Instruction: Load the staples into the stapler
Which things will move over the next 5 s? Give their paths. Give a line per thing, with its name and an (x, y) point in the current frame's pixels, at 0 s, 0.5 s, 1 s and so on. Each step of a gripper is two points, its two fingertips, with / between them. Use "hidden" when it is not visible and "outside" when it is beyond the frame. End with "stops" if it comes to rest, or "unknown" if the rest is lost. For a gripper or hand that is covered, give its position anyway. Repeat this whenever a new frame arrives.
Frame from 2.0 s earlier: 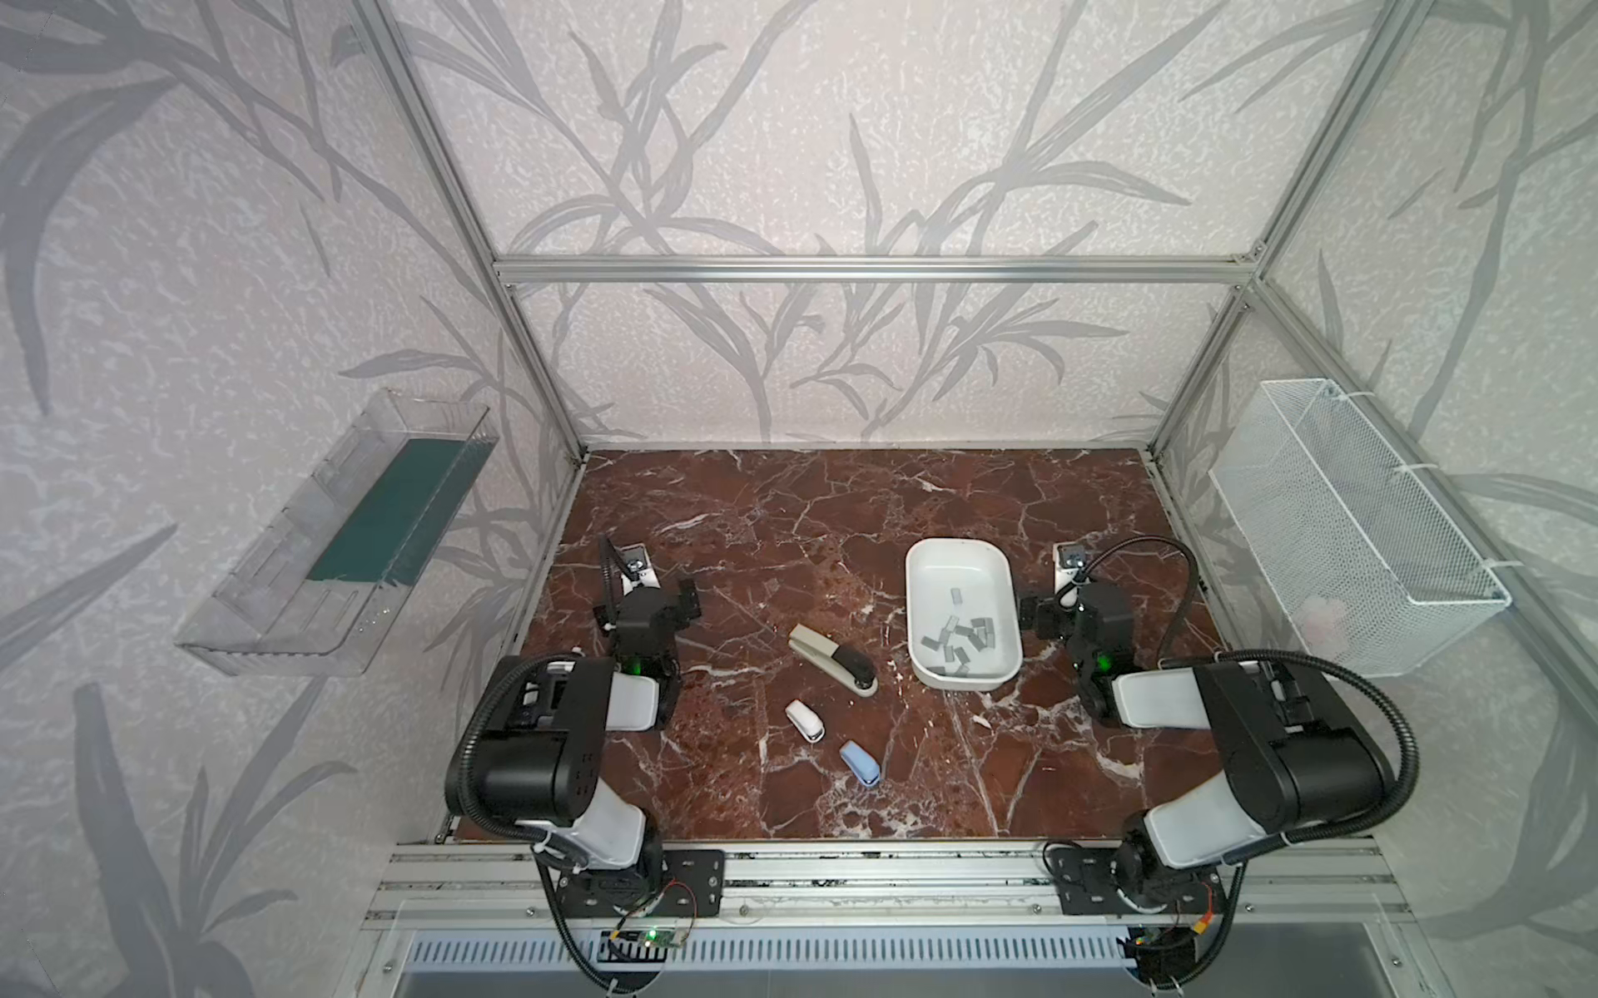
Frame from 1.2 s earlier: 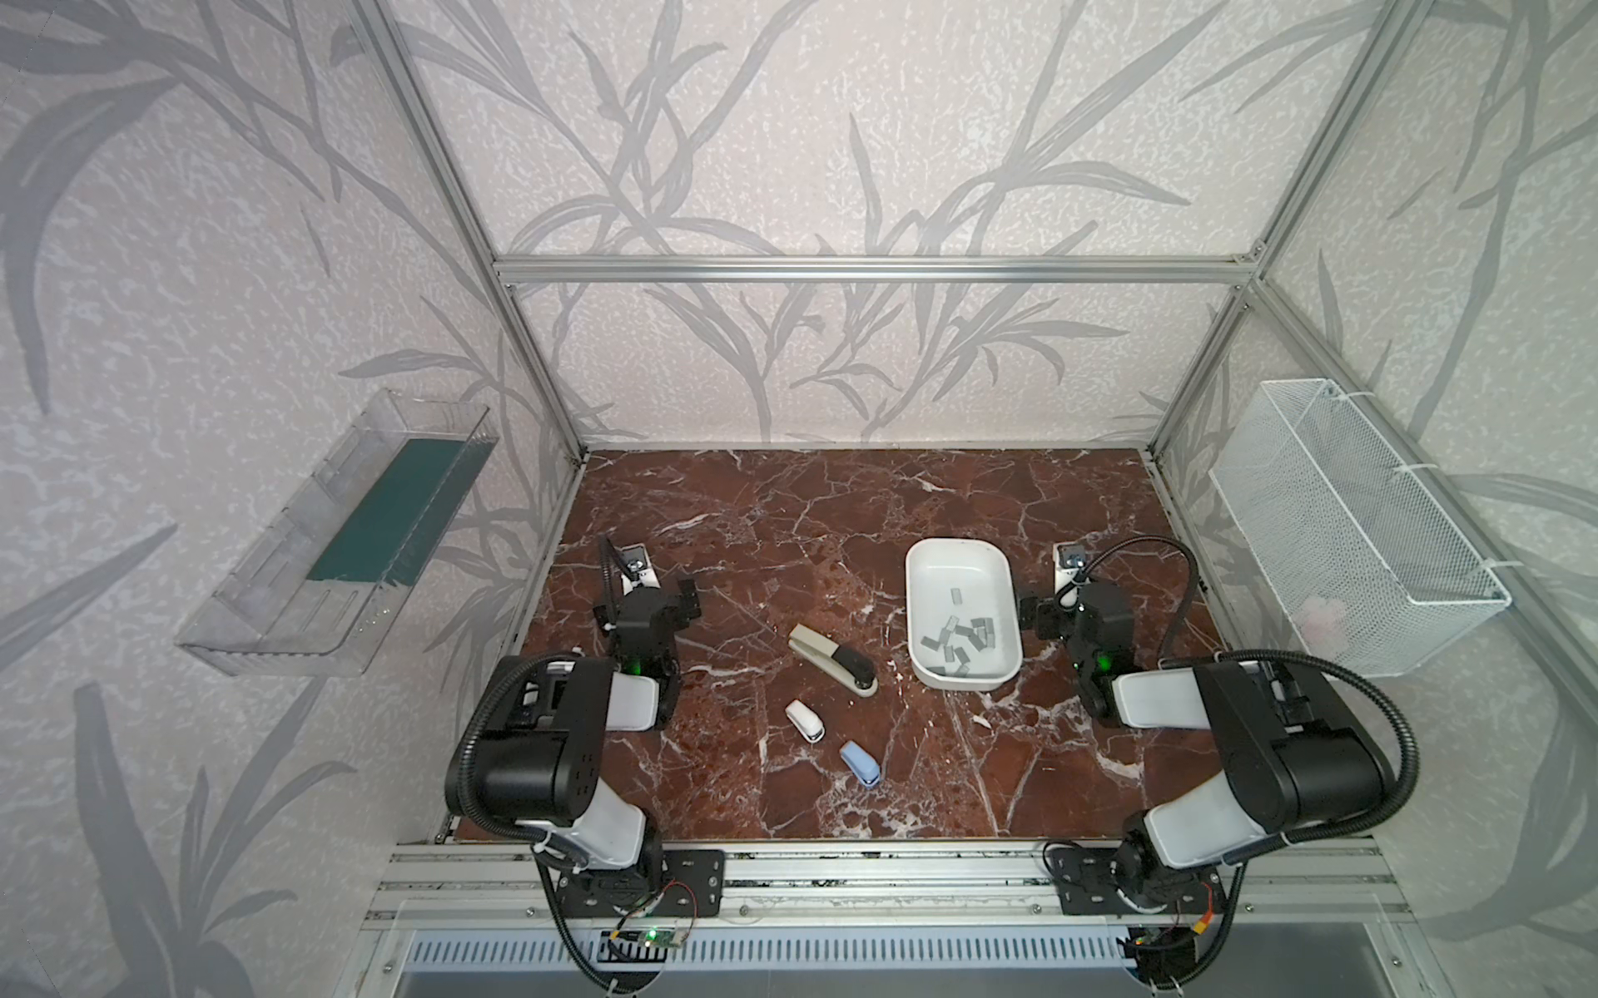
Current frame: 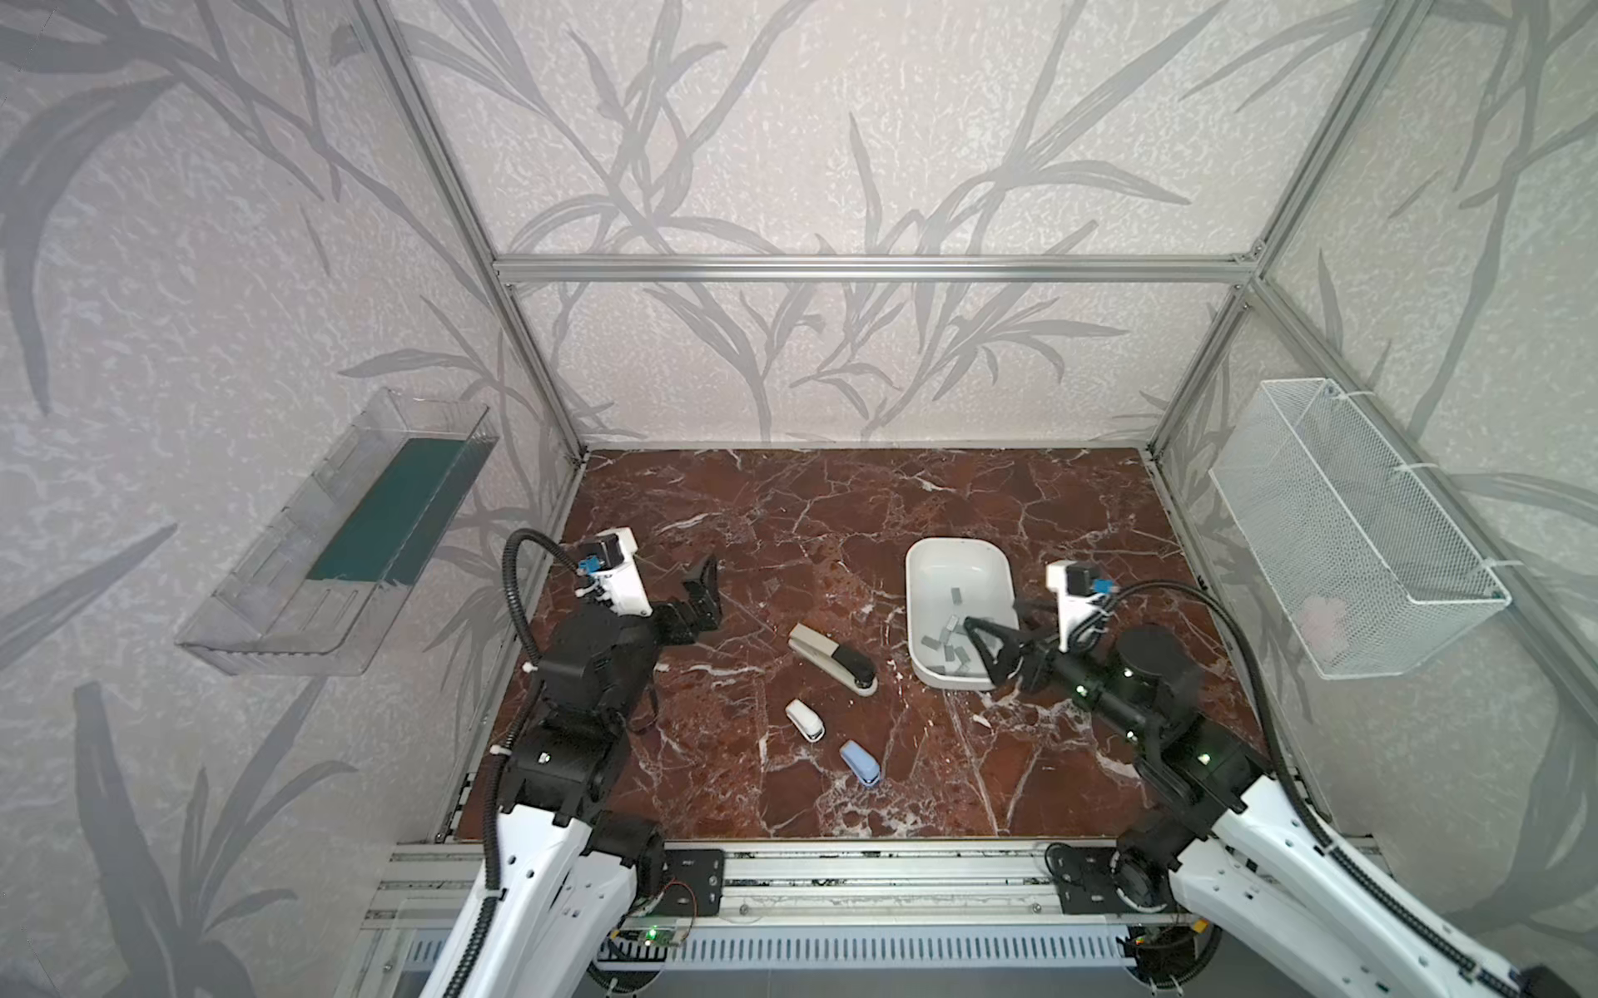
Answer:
robot's left gripper: (648, 564)/(715, 558) (829, 646)/(855, 688) (868, 741)/(863, 789) (870, 755)/(861, 797) (870, 759)/(862, 786) (876, 758)/(870, 776) (877, 757)/(871, 776) (880, 748)/(876, 767) (878, 737)/(875, 757) stops
robot's right gripper: (966, 622)/(1011, 604) (926, 765)/(948, 740) (948, 737)/(974, 725) (962, 712)/(990, 706) (966, 704)/(995, 699) (961, 705)/(990, 699) (916, 743)/(932, 725) (893, 764)/(902, 748) (881, 752)/(892, 741) (888, 740)/(897, 736) (888, 737)/(894, 734)

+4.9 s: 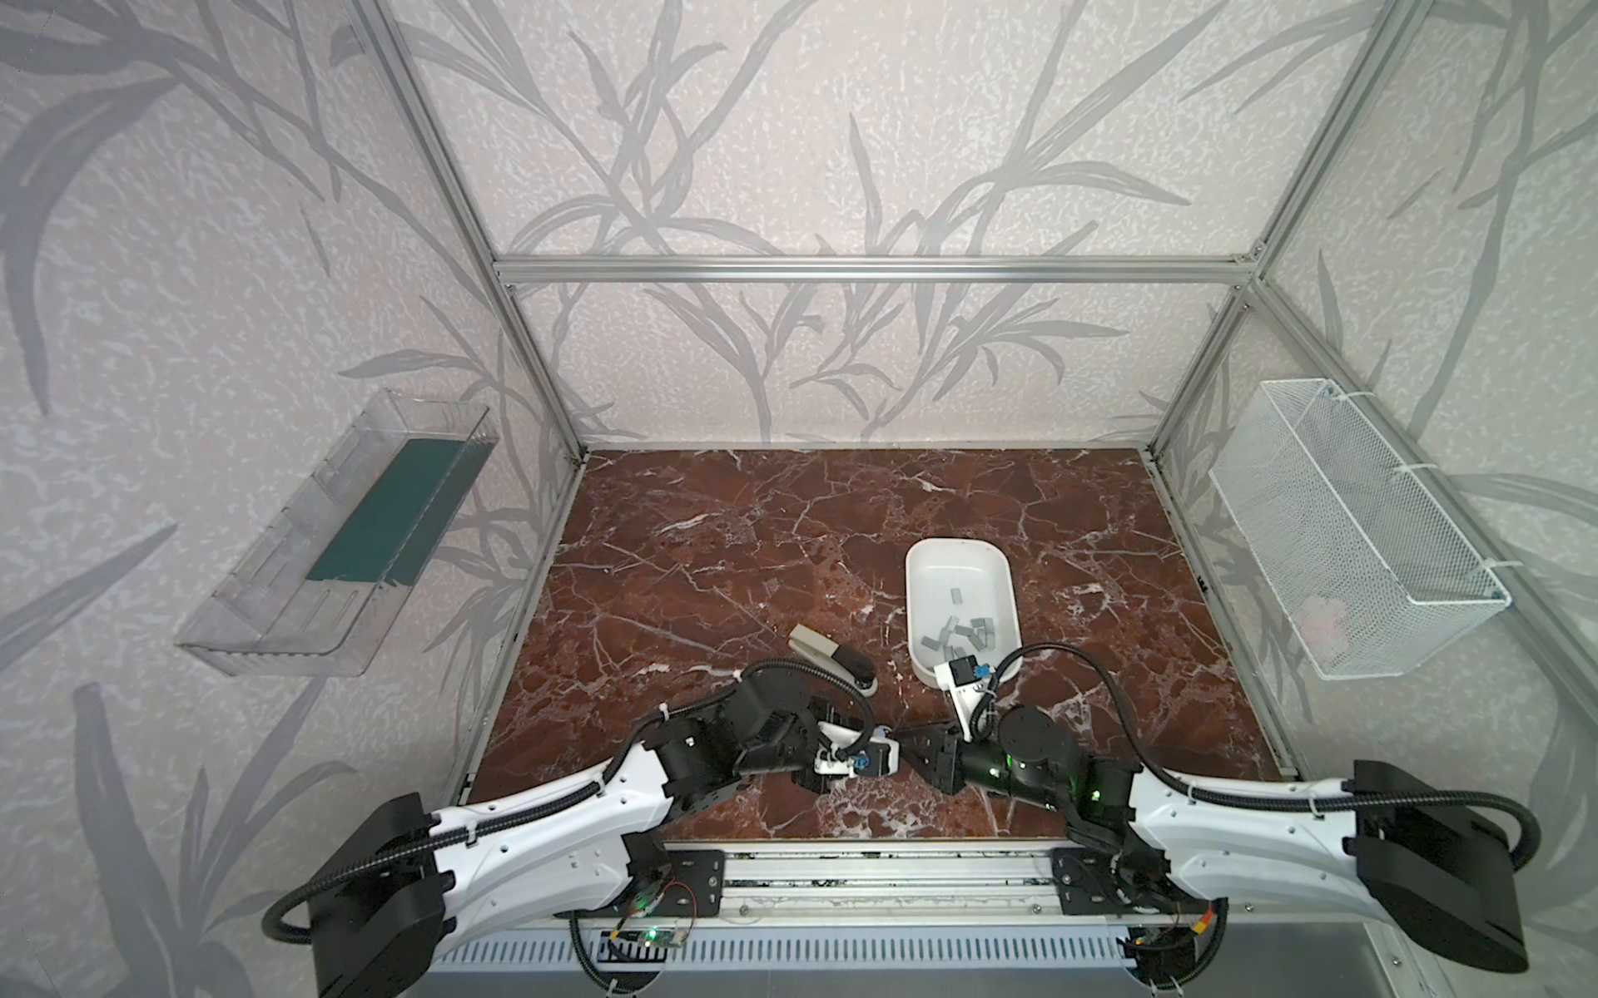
small blue stapler: hidden hidden hidden (893, 730) (908, 720) (919, 739) (925, 744) hidden hidden hidden hidden
robot's left gripper: (880, 731)/(878, 751) (886, 732)/(885, 752) (888, 724)/(888, 744) (867, 721)/(867, 741) (861, 692)/(866, 714) (862, 683)/(869, 720) (910, 744)/(904, 783) (933, 726)/(928, 760) (939, 728)/(936, 745) (935, 727)/(929, 750) (943, 690)/(933, 733)
robot's right gripper: (889, 736)/(896, 733) (885, 734)/(891, 733) (894, 726)/(896, 725) (910, 723)/(912, 723) (939, 718)/(941, 718) (950, 736)/(952, 736) (941, 738)/(943, 739) (940, 735)/(945, 736) (949, 728)/(959, 731) (973, 718)/(990, 724) (974, 717)/(995, 722)

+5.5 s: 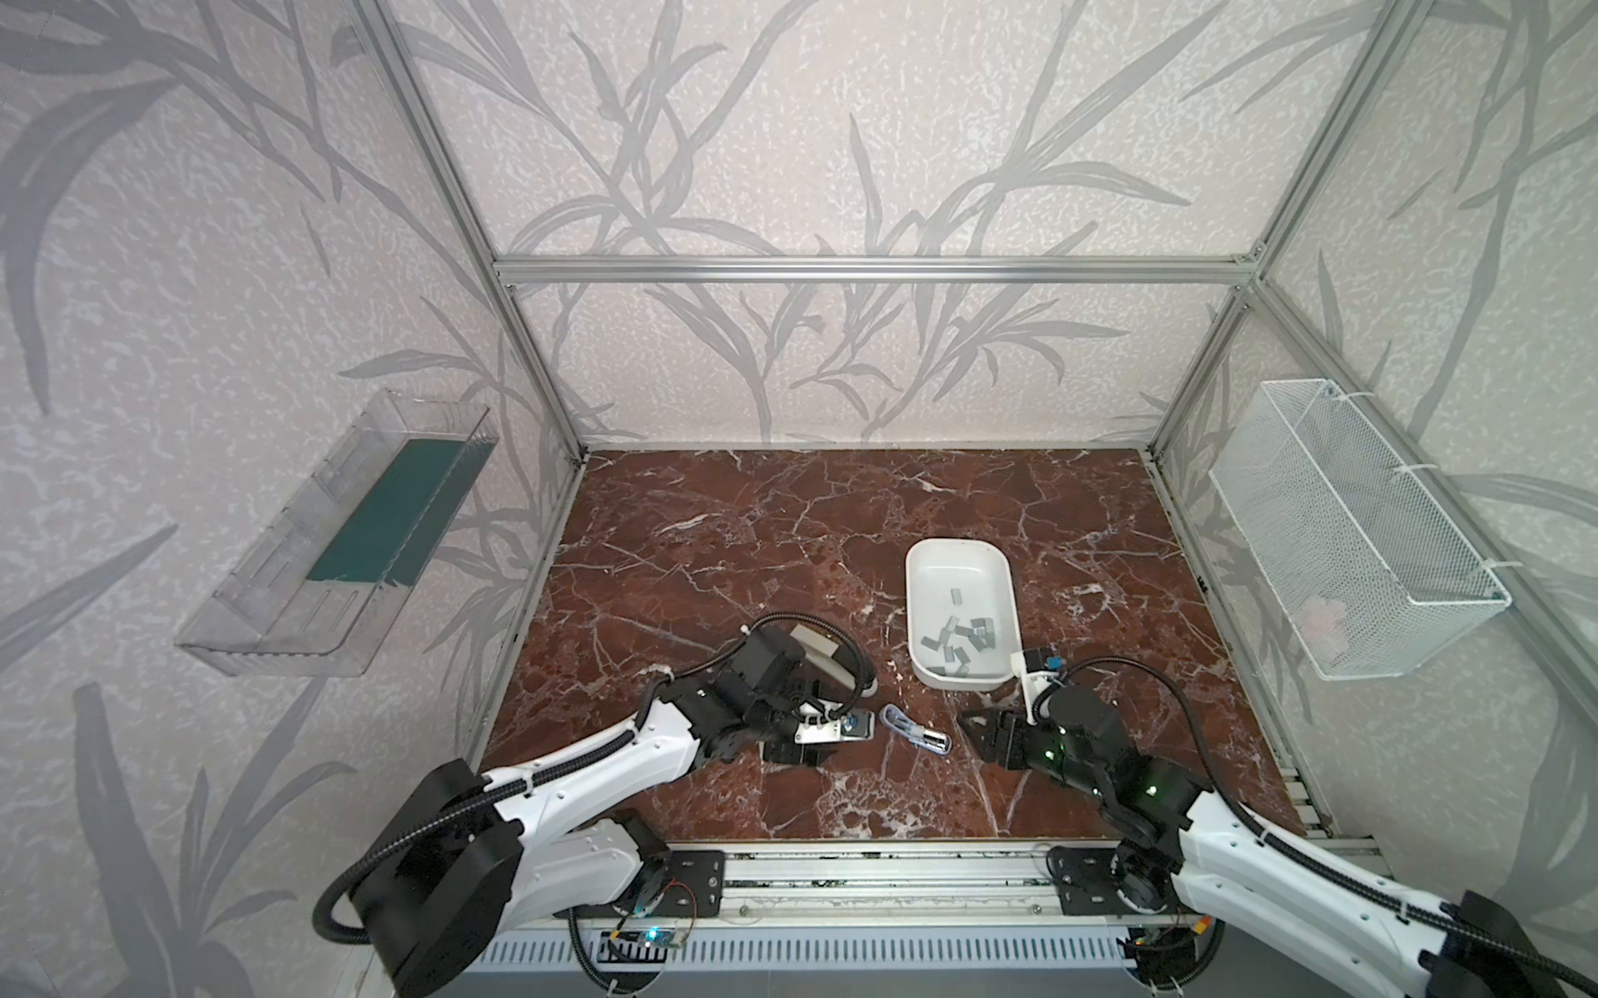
robot's left gripper: (840, 704)/(835, 748) (827, 691)/(826, 725) (834, 652)/(834, 689) (795, 679)/(783, 722) (798, 708)/(779, 743) (810, 704)/(792, 733) (814, 718)/(804, 733) (848, 684)/(842, 700) (879, 695)/(875, 714) stops
robot's right gripper: (958, 716)/(988, 717) (954, 728)/(985, 725) (953, 728)/(982, 723) (961, 724)/(988, 714) (961, 725)/(991, 715) (960, 731)/(991, 722) (959, 731)/(991, 722) (958, 724)/(986, 714) (946, 712)/(963, 705) (913, 719)/(923, 715) (893, 713)/(900, 710)

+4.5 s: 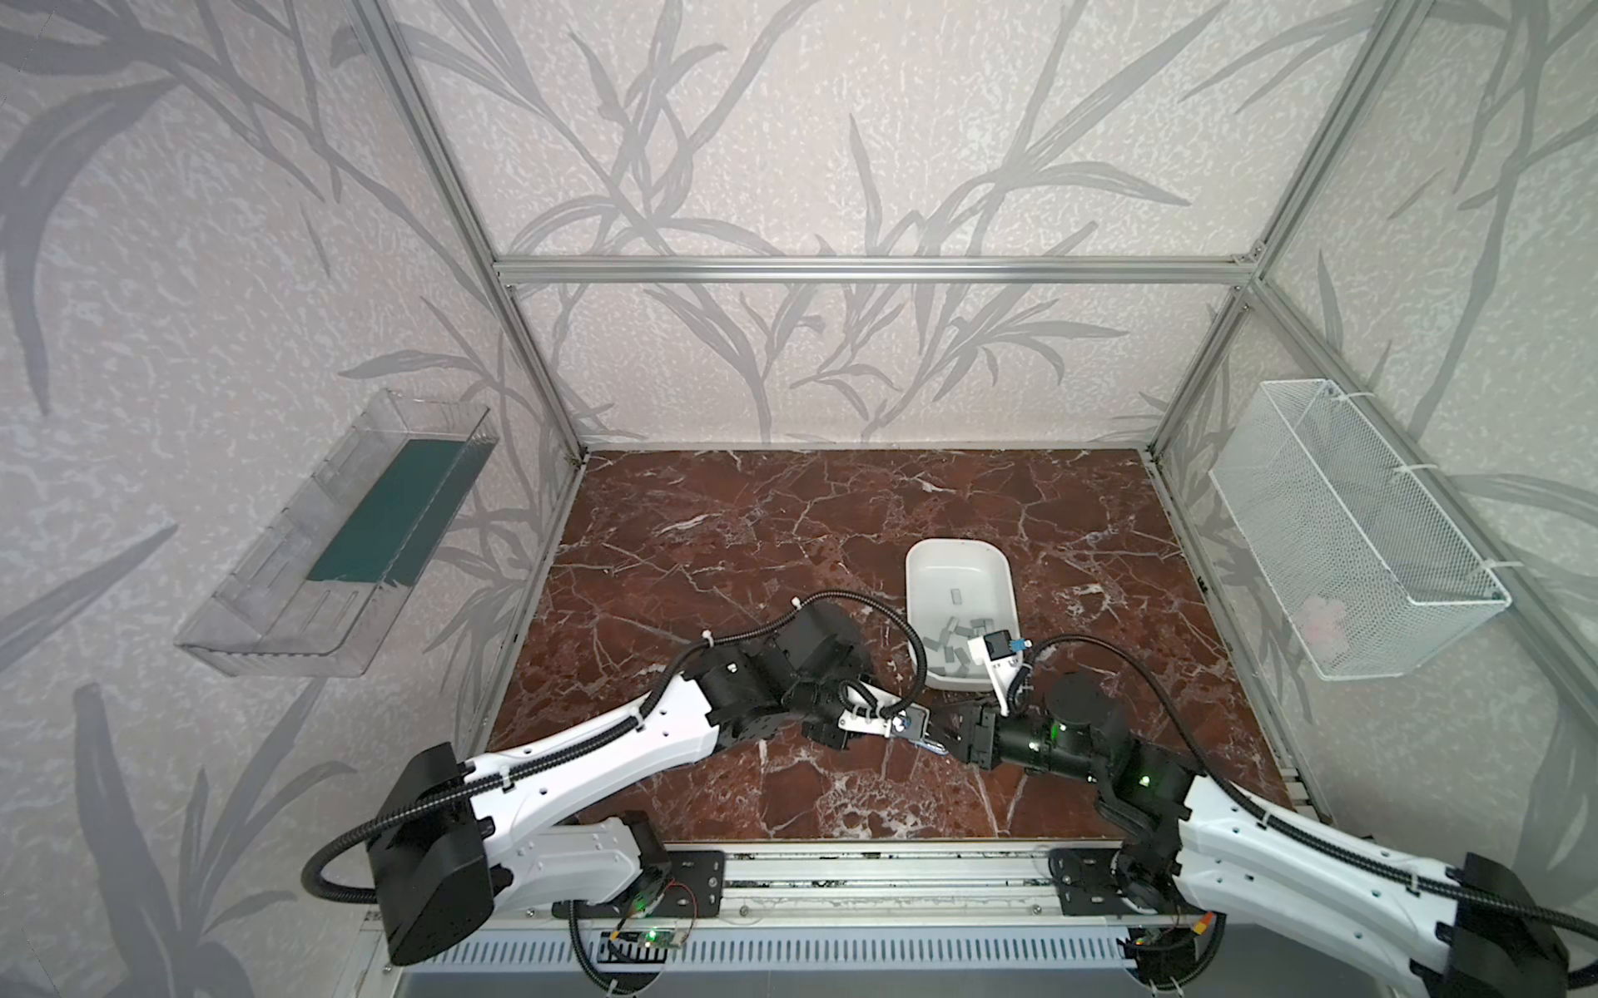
small white stapler: hidden hidden hidden hidden hidden (884, 708) (887, 692) (889, 713) (876, 741) (866, 761) hidden
robot's left gripper: (888, 698)/(883, 716) (890, 699)/(886, 717) (888, 700)/(884, 719) (885, 709)/(880, 728) (878, 706)/(873, 725) (870, 690)/(866, 709) (850, 672)/(848, 690) (849, 667)/(844, 702) (828, 634)/(825, 683) (838, 658)/(832, 700) (849, 748)/(830, 788)
robot's right gripper: (916, 718)/(926, 714) (894, 713)/(901, 710) (891, 709)/(896, 707) (881, 709)/(884, 708) (883, 707)/(885, 707) (900, 703)/(903, 703) (910, 699)/(912, 699) (903, 720)/(905, 719) (910, 753)/(913, 753) (876, 765)/(879, 765) (852, 759)/(855, 759)

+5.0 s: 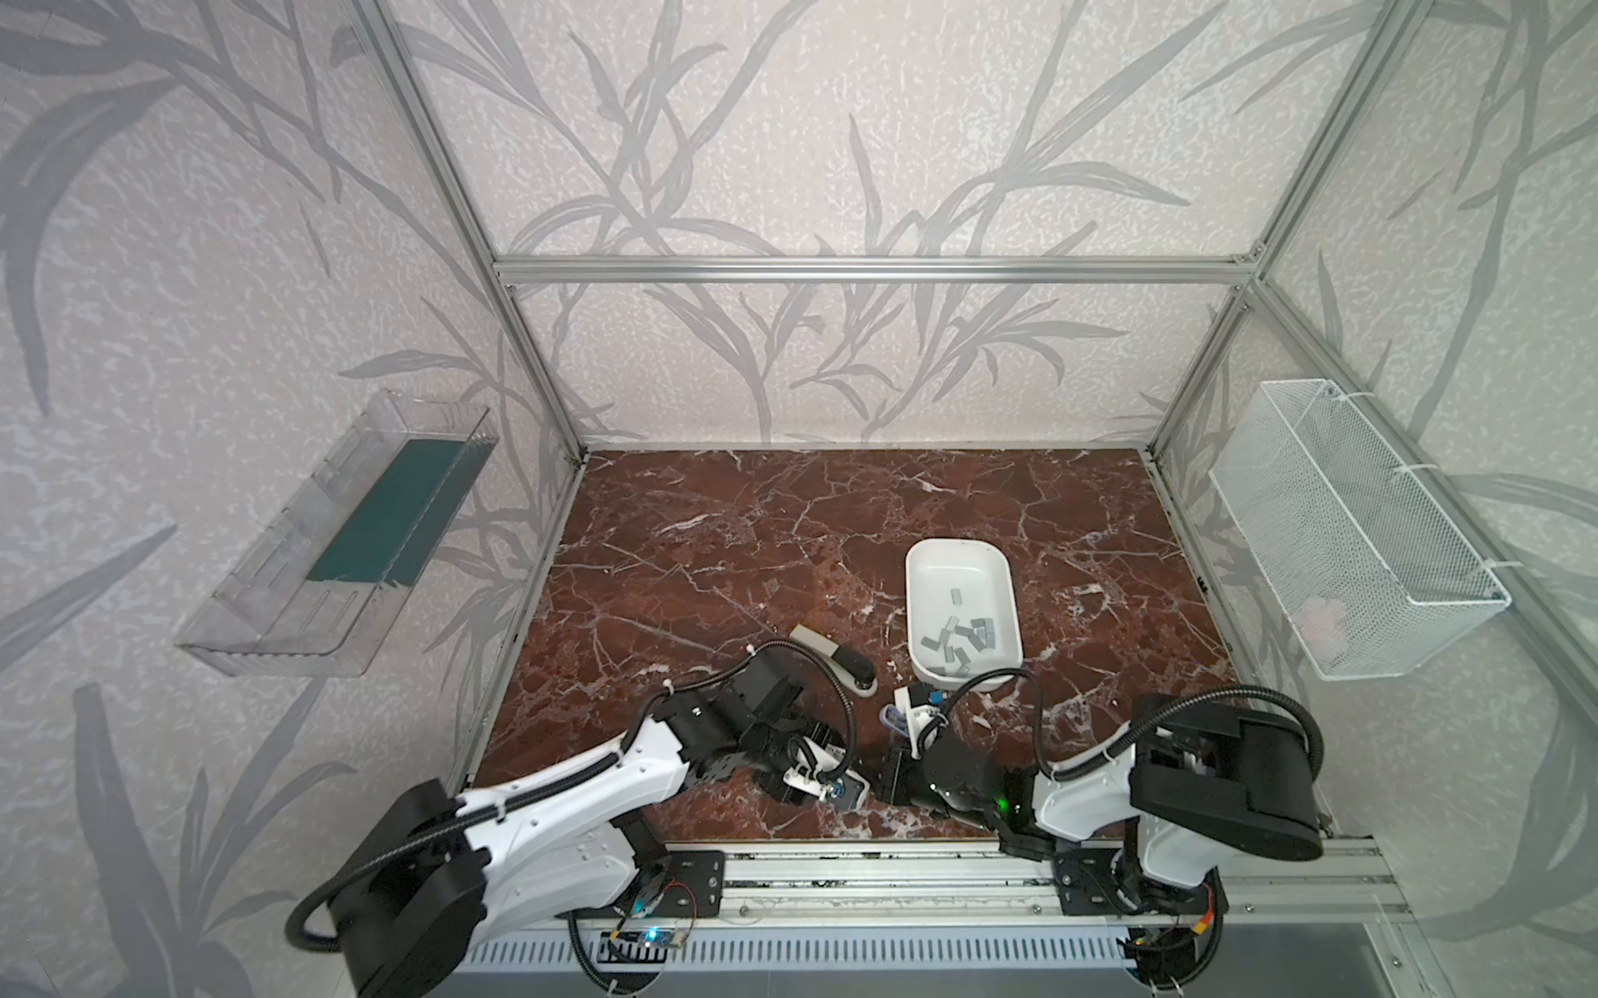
robot's left gripper: (849, 750)/(831, 789) (852, 753)/(845, 768) (862, 752)/(856, 761) (860, 744)/(844, 772) (857, 668)/(850, 708) (804, 591)/(809, 623) (833, 624)/(829, 655) (855, 655)/(846, 684) (869, 644)/(858, 671) (864, 659)/(853, 684) (870, 670)/(857, 693)
robot's right gripper: (852, 759)/(854, 759) (852, 757)/(854, 758) (870, 758)/(876, 759) (889, 744)/(899, 745) (923, 693)/(947, 693) (917, 671)/(956, 654) (921, 671)/(960, 650) (916, 682)/(953, 661) (912, 686)/(948, 666) (897, 689)/(932, 669) (894, 687)/(928, 668)

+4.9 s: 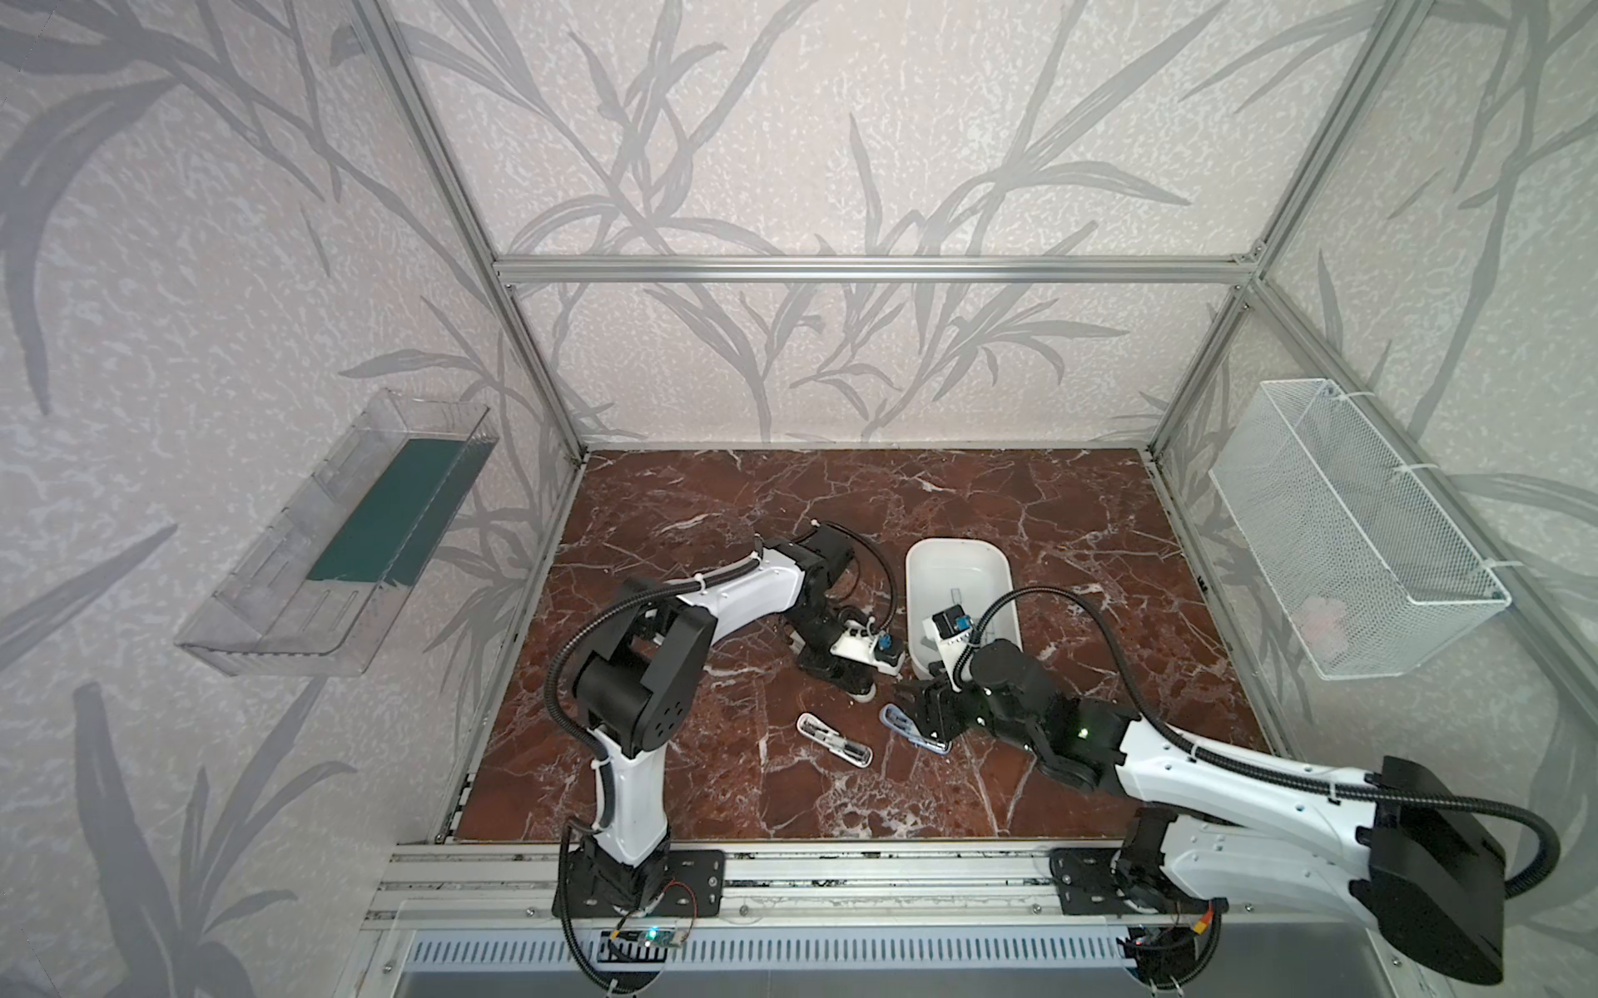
large beige and black stapler: (831, 666) (829, 669) (841, 631) (843, 618) (843, 627) (843, 637) (840, 639) (837, 639) (830, 637) (820, 644) (794, 589)
robot's left gripper: (871, 667)/(857, 693) (867, 674)/(859, 688) (871, 606)/(866, 624) (872, 615)/(868, 634) (873, 620)/(867, 639) (877, 625)/(871, 644) (876, 628)/(870, 647) (875, 631)/(869, 649) (862, 617)/(857, 636) (836, 605)/(835, 624) (797, 535)/(804, 552)
robot's right gripper: (894, 687)/(929, 668) (892, 686)/(926, 667) (901, 661)/(925, 656) (886, 645)/(900, 642) (899, 662)/(909, 646) (876, 663)/(887, 640) (870, 652)/(879, 633) (867, 648)/(871, 636) (865, 651)/(869, 640) (865, 675)/(871, 665) (841, 705)/(842, 703)

